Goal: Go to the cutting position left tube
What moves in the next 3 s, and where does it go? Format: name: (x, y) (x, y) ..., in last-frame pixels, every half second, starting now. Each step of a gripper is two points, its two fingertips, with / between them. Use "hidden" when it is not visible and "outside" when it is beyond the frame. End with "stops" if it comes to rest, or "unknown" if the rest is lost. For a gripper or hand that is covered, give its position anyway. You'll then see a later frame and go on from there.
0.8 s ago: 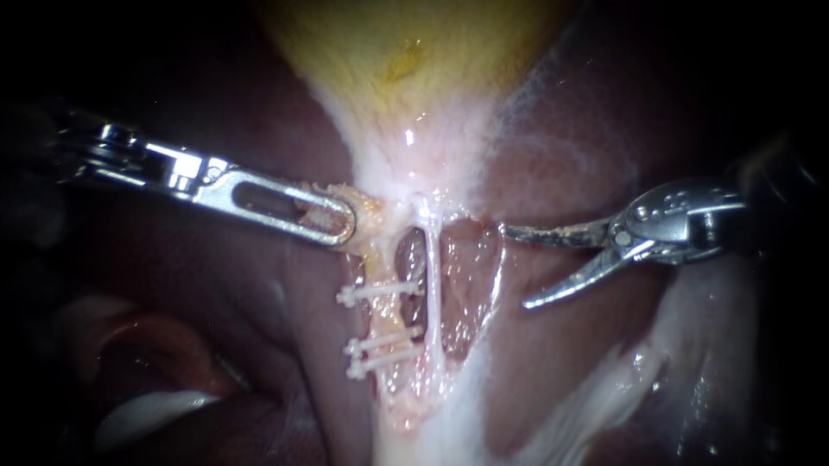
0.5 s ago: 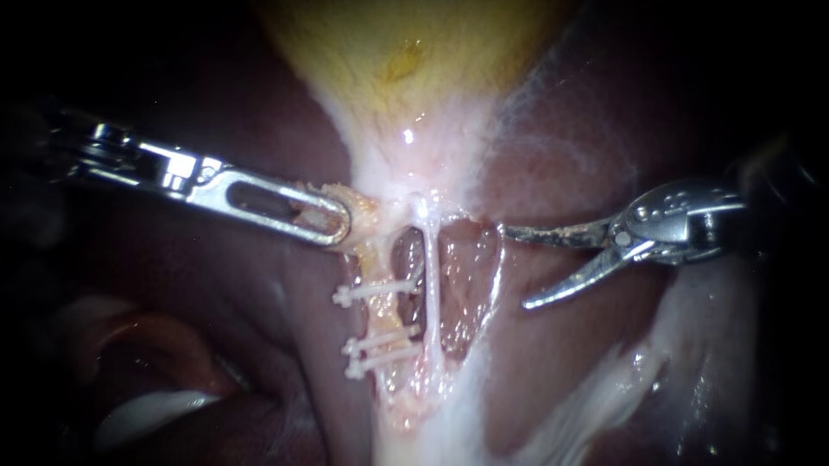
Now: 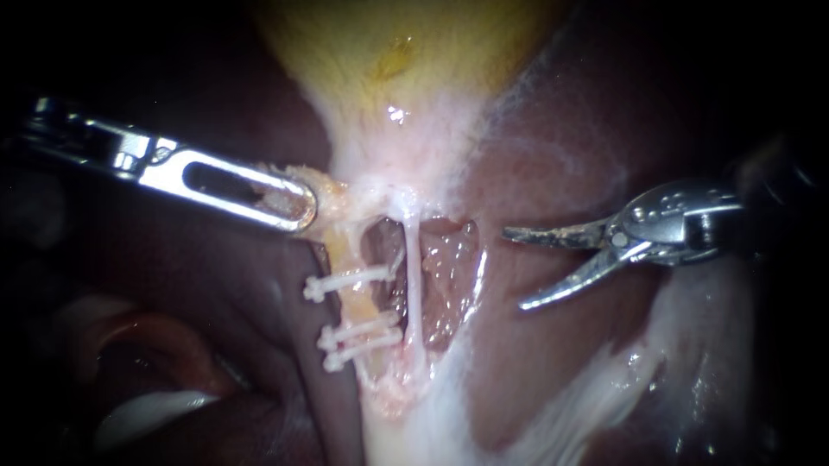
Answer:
right gripper: (503, 233)/(521, 307) (440, 264)/(459, 335) (404, 276)/(410, 342) (372, 289)/(367, 347) (357, 301)/(346, 349) (343, 314)/(325, 352) (332, 324)/(308, 353)

